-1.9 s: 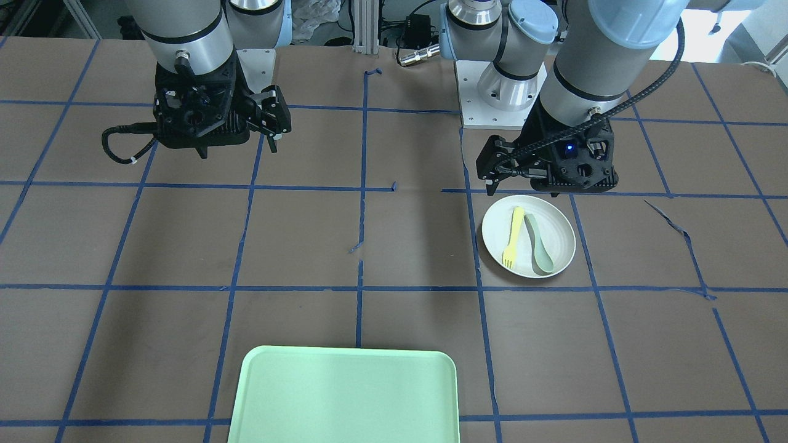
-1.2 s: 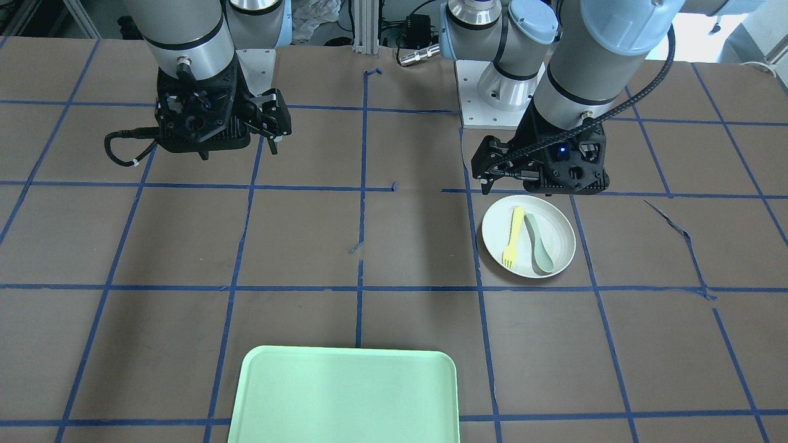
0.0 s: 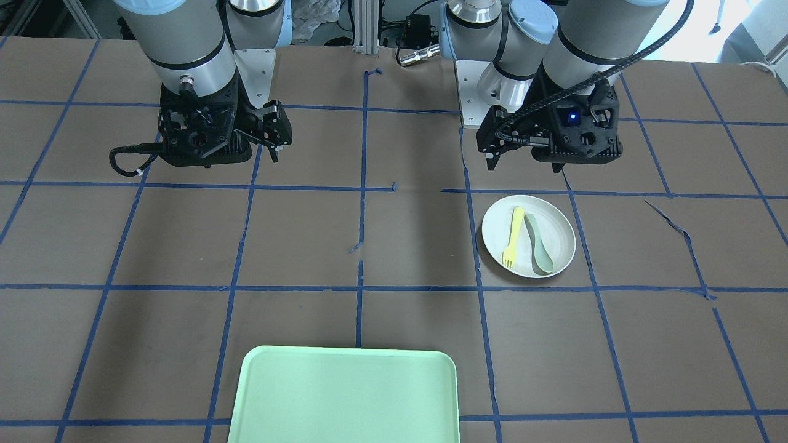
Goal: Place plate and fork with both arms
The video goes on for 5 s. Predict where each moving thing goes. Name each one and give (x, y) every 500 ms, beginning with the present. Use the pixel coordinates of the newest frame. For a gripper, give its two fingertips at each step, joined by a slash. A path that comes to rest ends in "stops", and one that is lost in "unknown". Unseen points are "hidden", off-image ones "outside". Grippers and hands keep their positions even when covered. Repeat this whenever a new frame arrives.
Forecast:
white round plate: (528, 236) (528, 236) (528, 236) (528, 236) (528, 236) (528, 236) (528, 236) (528, 235) (533, 238) (537, 248) (526, 271)
yellow plastic fork: (513, 237) (513, 237) (513, 237) (513, 237) (513, 237) (513, 237) (513, 237) (513, 236) (517, 239) (521, 249) (508, 274)
pale green spoon: (539, 245) (539, 245) (539, 245) (539, 245) (539, 245) (539, 245) (539, 245) (539, 243) (542, 246) (544, 256) (528, 278)
robot's left gripper: (551, 169)/(492, 168) (547, 175)/(489, 174) (549, 180)/(494, 181) (603, 186)/(555, 195) (612, 189)/(573, 197) (596, 215)/(562, 221) (581, 222)/(549, 225) (570, 225)/(555, 226) (572, 227)/(570, 227) (582, 235)/(580, 235) (582, 238)/(581, 238)

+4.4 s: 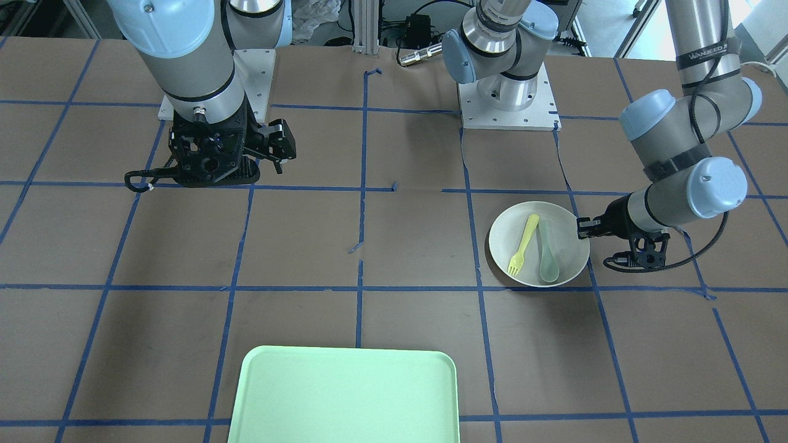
white round plate: (539, 244) (528, 267) (516, 290) (504, 313) (454, 372) (401, 410) (363, 421) (348, 422) stops
yellow plastic fork: (523, 245) (510, 270) (497, 294) (483, 319) (432, 378) (381, 413) (346, 422) (333, 422) stops
pale green spoon: (547, 252) (531, 274) (515, 296) (499, 318) (448, 376) (395, 412) (358, 422) (344, 422) stops
robot's left gripper: (581, 234)/(579, 234) (584, 237)/(582, 237) (568, 247)/(567, 247) (539, 280)/(538, 281) (494, 338)/(492, 339) (445, 384)/(443, 385) (409, 393)/(408, 394) (396, 392)/(393, 393) (418, 387)/(388, 400) (493, 339)/(445, 352) (549, 284)/(500, 290)
robot's right gripper: (278, 169)/(218, 173) (278, 168)/(218, 173) (277, 168)/(218, 174) (277, 168)/(217, 174) (275, 168)/(215, 173) (267, 165)/(206, 170) (267, 165)/(206, 169) (270, 165)/(209, 170) (267, 172)/(206, 176) (274, 232)/(212, 237) (293, 309)/(235, 315)

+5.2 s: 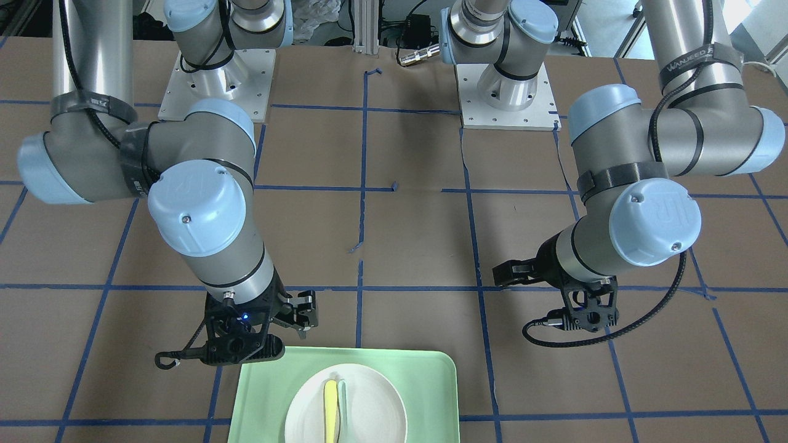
yellow plastic fork: (331, 421) (331, 421) (331, 421) (331, 421) (331, 421) (331, 421) (330, 421) (328, 421) (325, 421) (300, 418) (275, 415)
robot's right gripper: (303, 333)/(255, 339) (325, 388)/(295, 390) (341, 411)/(313, 411) (343, 416)/(317, 417) (344, 416)/(317, 417) (341, 416)/(314, 416) (338, 416)/(310, 416) (338, 415)/(314, 416) (329, 414)/(324, 414) (323, 414)/(318, 414) (281, 410)/(276, 410)

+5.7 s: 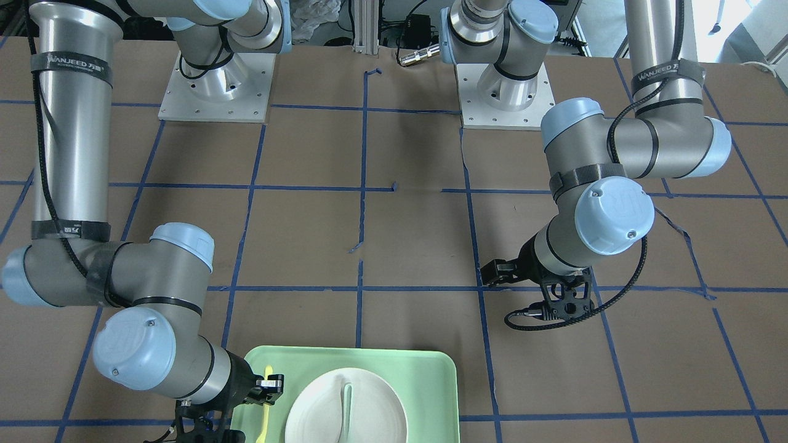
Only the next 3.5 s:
robot's left gripper: (537, 278)/(492, 283) (537, 278)/(492, 283) (539, 277)/(493, 282) (570, 251)/(520, 257) (605, 206)/(548, 214) (611, 184)/(550, 188) (549, 210)/(490, 208) (538, 203)/(479, 199)
robot's right gripper: (273, 398)/(268, 399) (274, 394)/(269, 395) (283, 385)/(243, 389) (249, 329)/(192, 333) (231, 244)/(168, 248) (235, 197)/(169, 201) (235, 169)/(169, 173) (239, 166)/(173, 170)

